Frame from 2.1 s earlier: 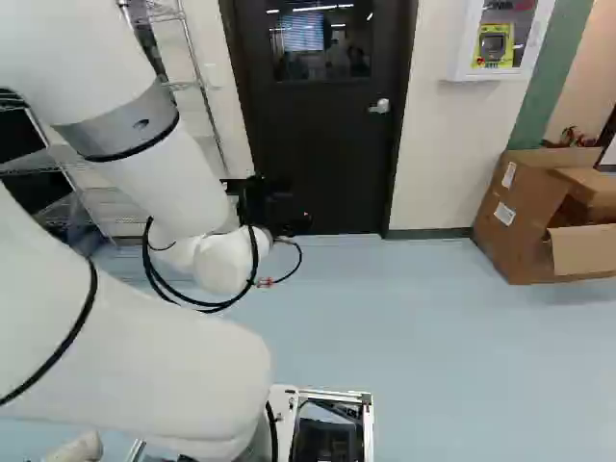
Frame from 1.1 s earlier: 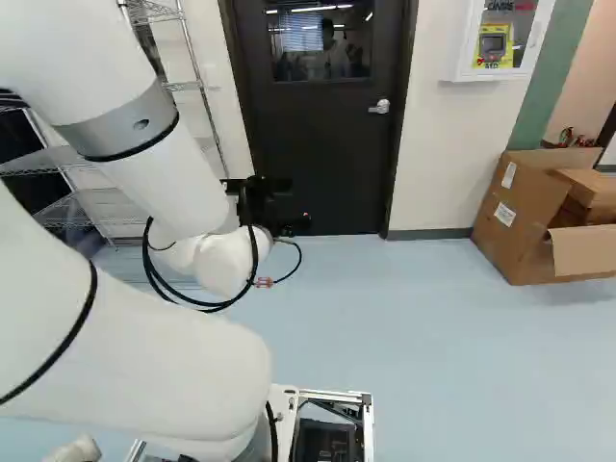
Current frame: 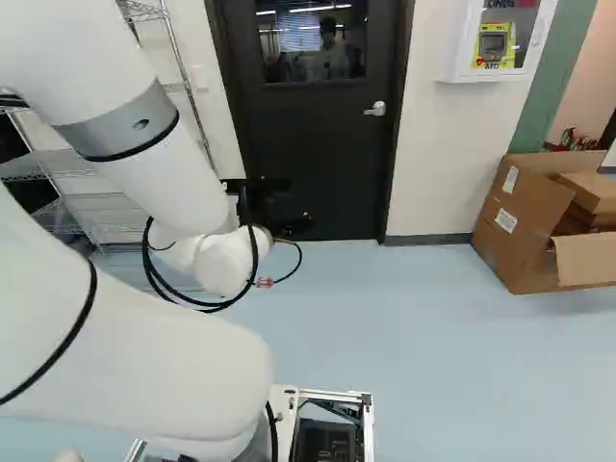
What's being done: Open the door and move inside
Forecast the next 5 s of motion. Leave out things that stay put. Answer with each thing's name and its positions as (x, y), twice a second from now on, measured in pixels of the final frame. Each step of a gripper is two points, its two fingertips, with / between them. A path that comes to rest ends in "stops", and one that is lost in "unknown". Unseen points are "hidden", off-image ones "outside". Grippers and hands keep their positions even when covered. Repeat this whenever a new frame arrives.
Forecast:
dark door with window and silver lever handle: (314, 111) (306, 113) (298, 115) (290, 118) (280, 121) (271, 125) (263, 128) (254, 132) (245, 135) (238, 139) (234, 141)

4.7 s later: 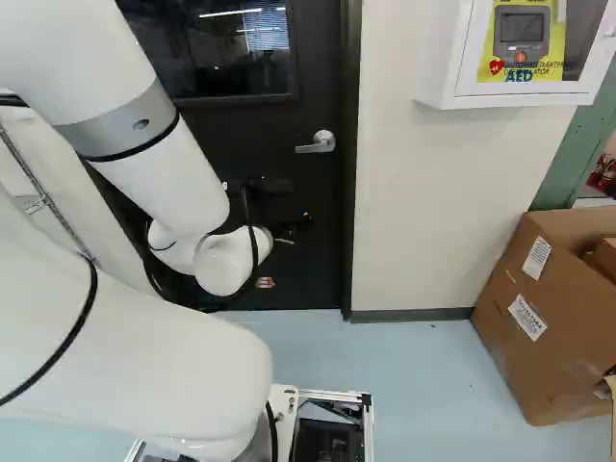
black robot gripper: (241, 218)/(309, 219) (241, 215)/(309, 217) (241, 198)/(307, 200) (241, 181)/(305, 183) (239, 166)/(303, 169) (238, 153)/(301, 157) (239, 138)/(301, 142) (240, 130)/(301, 135) (241, 133)/(300, 137) (245, 143)/(301, 147) (248, 155)/(302, 158)

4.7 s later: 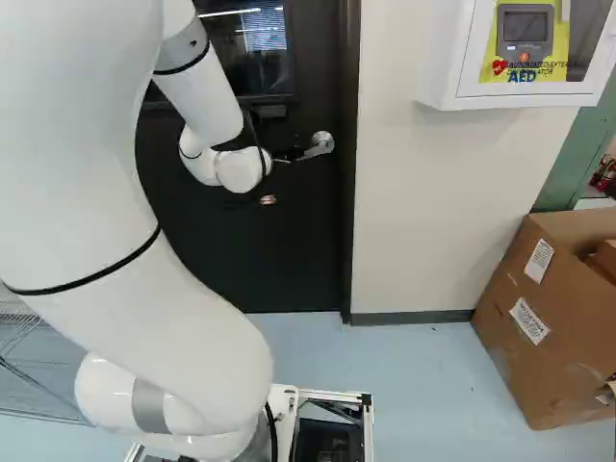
black robot gripper: (246, 148)/(301, 152) (249, 159)/(303, 163) (253, 170)/(305, 173) (253, 174)/(306, 177) (250, 172)/(307, 176) (247, 162)/(308, 167) (245, 149)/(308, 154) (248, 144)/(310, 149) (252, 142)/(311, 146) (256, 139)/(313, 144) (259, 147)/(314, 151)

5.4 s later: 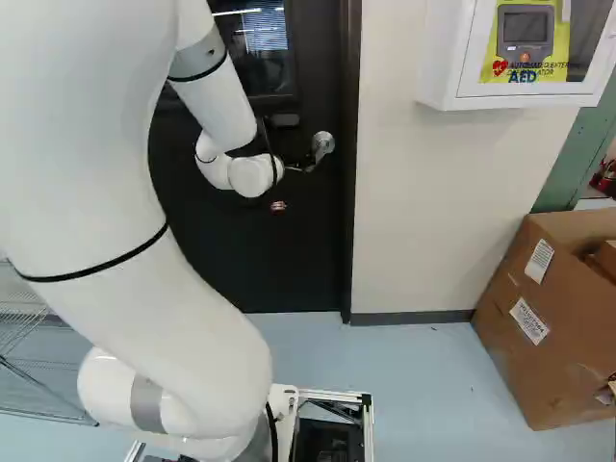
dark door with window and silver lever handle: (233, 142) (233, 141) (233, 140) (233, 139) (232, 137) (231, 136) (230, 134) (230, 134) (230, 134) (228, 132) (225, 130)
black robot gripper: (261, 156)/(314, 160) (265, 168)/(316, 172) (266, 170)/(316, 173) (268, 168)/(316, 171) (269, 164)/(314, 167) (267, 160)/(311, 163) (264, 159)/(306, 162) (254, 157)/(296, 160) (239, 156)/(280, 157) (233, 155)/(273, 156) (230, 155)/(268, 155)

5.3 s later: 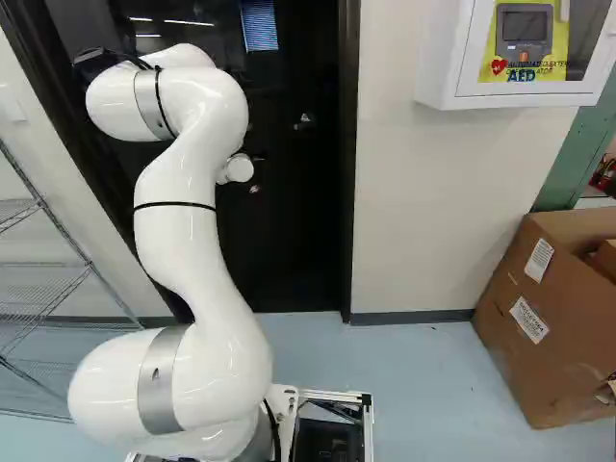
black robot gripper: (229, 155)/(268, 155) (227, 157)/(267, 157) (226, 158)/(267, 158) (227, 161)/(270, 161) (229, 166)/(275, 166) (235, 172)/(284, 173) (241, 178)/(293, 179) (245, 185)/(300, 186) (246, 186)/(303, 188) stops

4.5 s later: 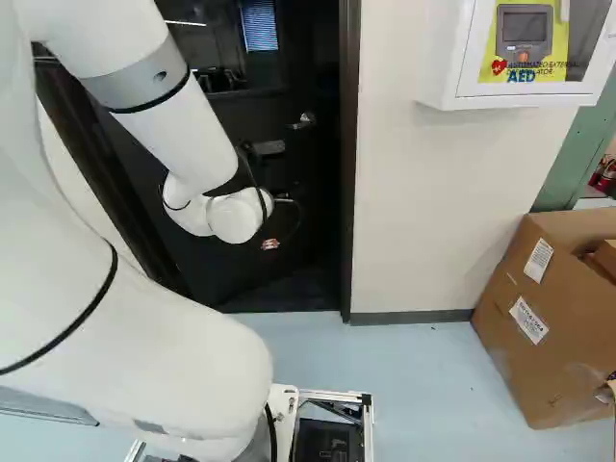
dark door with window and silver lever handle: (224, 130) (226, 132) (227, 133) (229, 135) (232, 137) (236, 140) (240, 143) (244, 146) (249, 149) stops

